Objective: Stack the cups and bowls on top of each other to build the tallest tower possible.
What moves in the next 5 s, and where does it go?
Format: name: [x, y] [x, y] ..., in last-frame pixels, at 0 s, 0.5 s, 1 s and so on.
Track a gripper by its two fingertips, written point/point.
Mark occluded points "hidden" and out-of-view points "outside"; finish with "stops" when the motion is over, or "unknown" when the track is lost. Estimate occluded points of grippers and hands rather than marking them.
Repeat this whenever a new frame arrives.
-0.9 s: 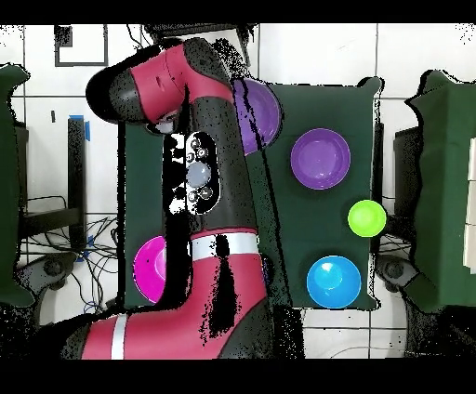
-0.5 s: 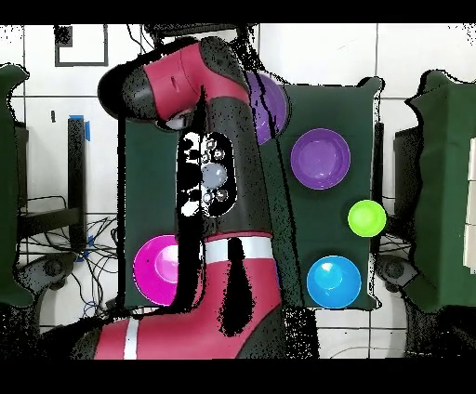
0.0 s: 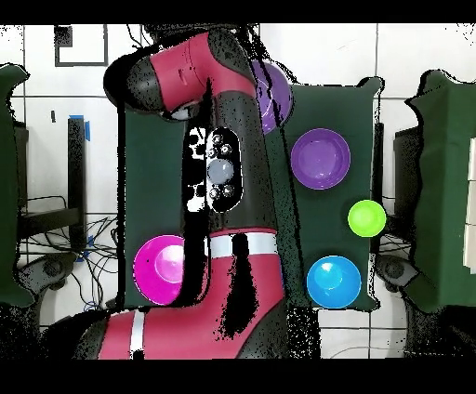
large purple bowl: [252, 97] [240, 98] [230, 112] [222, 111] [219, 109] [228, 99] [233, 93] [230, 96] [231, 106] [234, 114] [235, 116]
gripper: [222, 88]/[222, 88] [211, 88]/[211, 88] [202, 103]/[202, 103] [193, 101]/[193, 101] [192, 99]/[192, 99] [200, 93]/[200, 93] [205, 82]/[205, 82] [200, 86]/[200, 86] [200, 97]/[200, 97] [207, 109]/[207, 109] [207, 108]/[207, 108]

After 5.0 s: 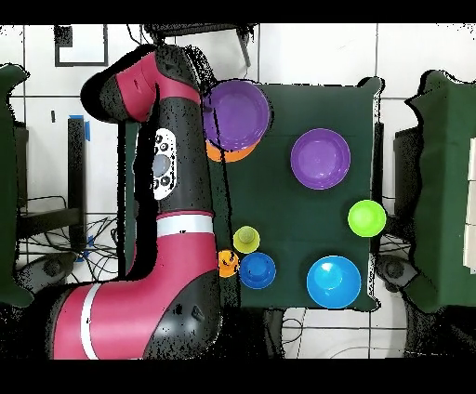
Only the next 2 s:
gripper: [206, 108]/[206, 108] [203, 109]/[203, 109] [201, 109]/[201, 109] [194, 108]/[207, 109] [194, 107]/[207, 109]

